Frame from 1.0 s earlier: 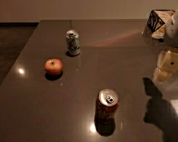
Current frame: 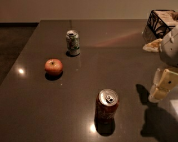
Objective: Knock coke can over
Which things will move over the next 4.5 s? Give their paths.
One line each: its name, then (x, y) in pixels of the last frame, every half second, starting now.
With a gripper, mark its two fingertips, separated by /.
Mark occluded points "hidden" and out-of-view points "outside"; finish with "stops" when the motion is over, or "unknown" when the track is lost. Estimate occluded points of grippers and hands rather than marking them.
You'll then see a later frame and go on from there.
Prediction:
red coke can: (107, 106) (107, 106) (107, 106) (107, 106) (107, 106) (114, 99) (124, 91) (131, 88) (130, 87) (132, 89)
robot gripper: (143, 48)/(151, 100) (122, 62)/(135, 120) (106, 70)/(121, 131) (97, 78)/(110, 131) (94, 89)/(100, 118) (101, 85)/(105, 108) (110, 80)/(114, 100) (118, 79)/(120, 97) (119, 82)/(121, 97) (118, 86)/(119, 101)

